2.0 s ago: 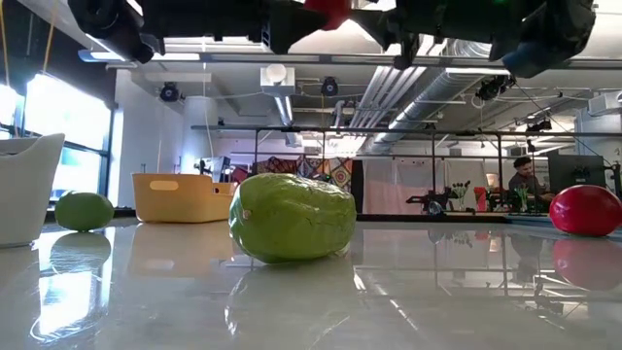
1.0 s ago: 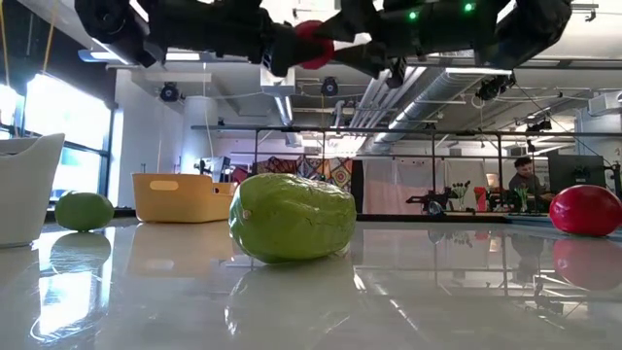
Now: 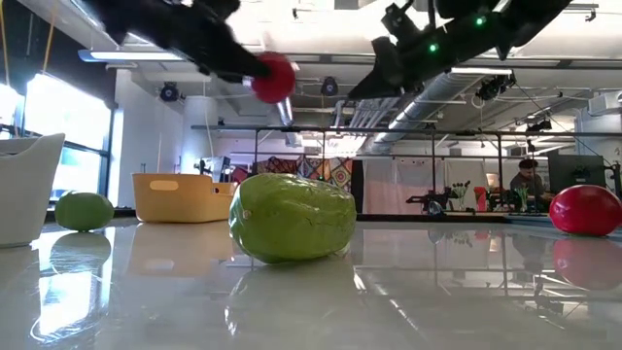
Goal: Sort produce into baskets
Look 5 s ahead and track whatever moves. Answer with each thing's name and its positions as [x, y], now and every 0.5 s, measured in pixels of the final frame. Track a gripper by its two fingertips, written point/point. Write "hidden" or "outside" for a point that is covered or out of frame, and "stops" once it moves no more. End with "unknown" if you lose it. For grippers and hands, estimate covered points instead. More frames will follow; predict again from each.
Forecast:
red round fruit: [272, 78] [133, 71] hidden hidden hidden hidden hidden hidden hidden hidden hidden
robot's left gripper: [275, 81]/[271, 75] [147, 86]/[121, 59] outside outside outside outside outside outside outside outside outside
robot's right gripper: [349, 98]/[349, 98] [348, 109]/[348, 109] [351, 114]/[351, 114] [351, 115]/[351, 115] [351, 116]/[351, 116] [352, 118]/[352, 118] [354, 121]/[354, 121] stops

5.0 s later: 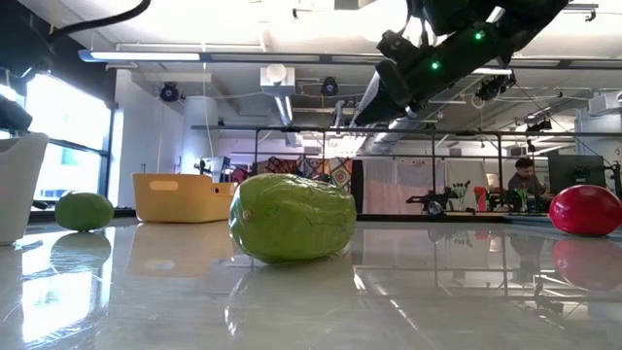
robot's left gripper: outside outside [81, 64]/[81, 64] [227, 63]/[227, 63] [277, 97]/[277, 97] [323, 77]/[323, 77] [315, 83]/[314, 83] [296, 88]/[296, 88] [271, 92]/[271, 92] [235, 81]/[235, 81] [233, 84]/[233, 84]
robot's right gripper: [356, 124]/[356, 124] [357, 126]/[357, 126] [360, 129]/[360, 129] [362, 133]/[362, 133] [425, 190]/[425, 190] [435, 196]/[435, 196] [413, 183]/[413, 183] [355, 175]/[355, 175] [334, 192]/[334, 192] [320, 184]/[329, 185] [285, 199]/[300, 199]

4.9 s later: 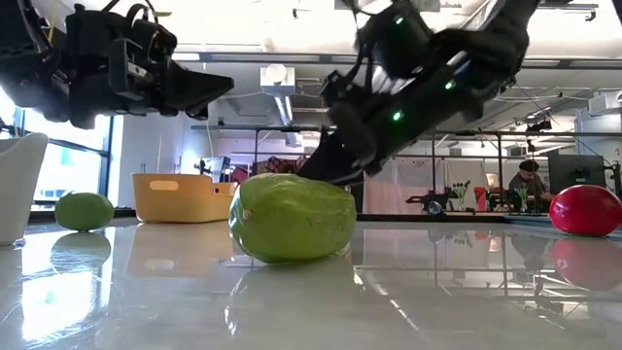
robot's left gripper: [233, 83]/[233, 83] [233, 89]/[233, 89] [234, 89]/[234, 89] [235, 88]/[235, 88] [237, 89]/[237, 89] [242, 82]/[242, 82] [252, 78]/[252, 78] [253, 79]/[253, 79] [244, 104]/[244, 104] [243, 114]/[243, 114] [240, 133]/[240, 133]
robot's right gripper: [290, 189]/[304, 191] [287, 213]/[299, 213] [307, 181]/[314, 184] [479, 91]/[482, 105] outside outside outside outside [561, 119]/[557, 120] [326, 128]/[341, 133] [284, 186]/[301, 187]

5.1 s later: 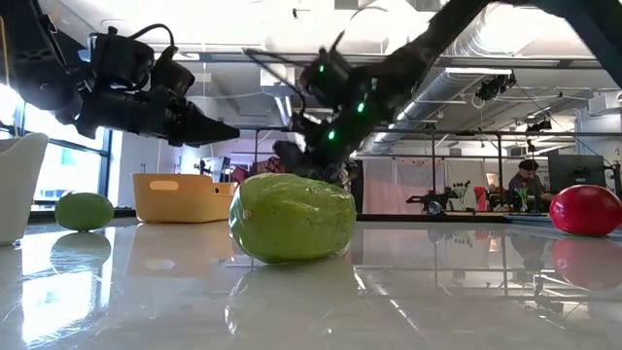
robot's left gripper: [239, 134]/[239, 134] [237, 143]/[237, 143] [235, 150]/[235, 150] [235, 150]/[235, 150] [234, 151]/[234, 151] [234, 151]/[234, 151] [233, 151]/[233, 151] [230, 144]/[230, 144] [230, 145]/[230, 145] [226, 149]/[226, 149] [246, 124]/[246, 124]
robot's right gripper: [280, 194]/[299, 195] [291, 198]/[312, 197] [289, 205]/[306, 205] [297, 222]/[314, 221] [289, 197]/[303, 192] [272, 189]/[281, 183] [265, 204]/[272, 198] [273, 214]/[279, 208] [292, 198]/[296, 196] [275, 205]/[280, 203] [280, 147]/[286, 149]

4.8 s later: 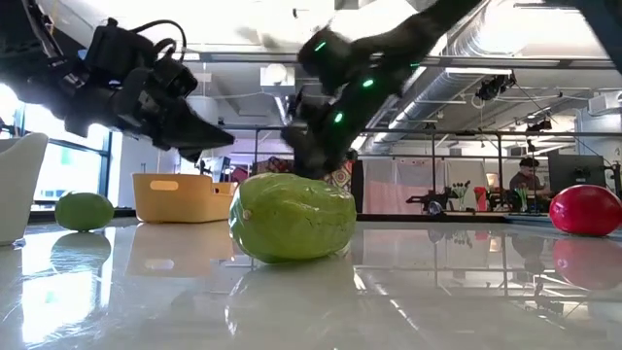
light green cucumber: hidden [274, 109] [281, 95] [279, 76] [276, 91] [277, 83] [276, 77] [216, 108] [180, 151] [171, 179] [169, 190]
robot's left gripper: [233, 141]/[233, 141] [260, 117]/[258, 112] [275, 106]/[272, 89] [277, 87]/[276, 73] [276, 61]/[272, 45] [277, 63]/[271, 46] [274, 51]/[270, 44] [244, 77]/[245, 70] [184, 141]/[192, 139] [181, 175]/[191, 175] [177, 173]/[192, 176]
robot's right gripper: [289, 192]/[296, 190] [274, 104]/[279, 109] [277, 91]/[284, 93] [278, 64]/[285, 66] [277, 87]/[284, 88] [276, 76]/[283, 78] [276, 77]/[284, 79] [284, 104]/[302, 103] [286, 113]/[302, 111] [285, 117]/[302, 115] [286, 118]/[302, 117]

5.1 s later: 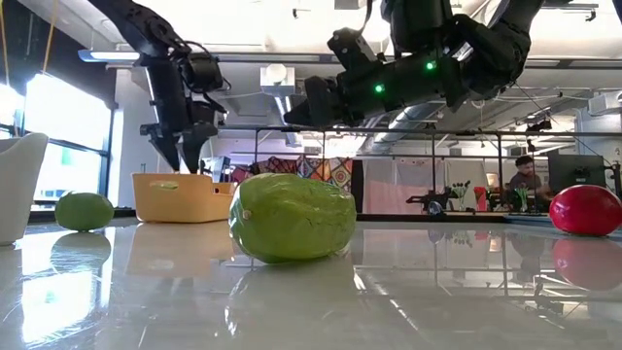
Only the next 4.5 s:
green lime: [84, 211] [84, 211] [84, 211] [84, 211] [84, 211] [84, 211] [84, 211] [86, 205] [110, 168] [172, 106]
robot's left gripper: [177, 169]/[192, 173] [178, 178]/[188, 180] [180, 188]/[185, 189] [205, 147]/[208, 145] [166, 78]/[159, 67] [87, 161]/[67, 157] [105, 183]/[79, 186] [87, 209]/[61, 213] [109, 174]/[93, 160] [174, 117]/[157, 91]
robot's right gripper: [286, 119]/[302, 117] [289, 124]/[301, 121] [294, 125]/[296, 124] [297, 125]/[299, 124] [297, 126]/[298, 126] [302, 131]/[303, 130] [305, 118]/[306, 117] [310, 113]/[311, 113] [293, 102]/[300, 100] [238, 63]/[250, 64]

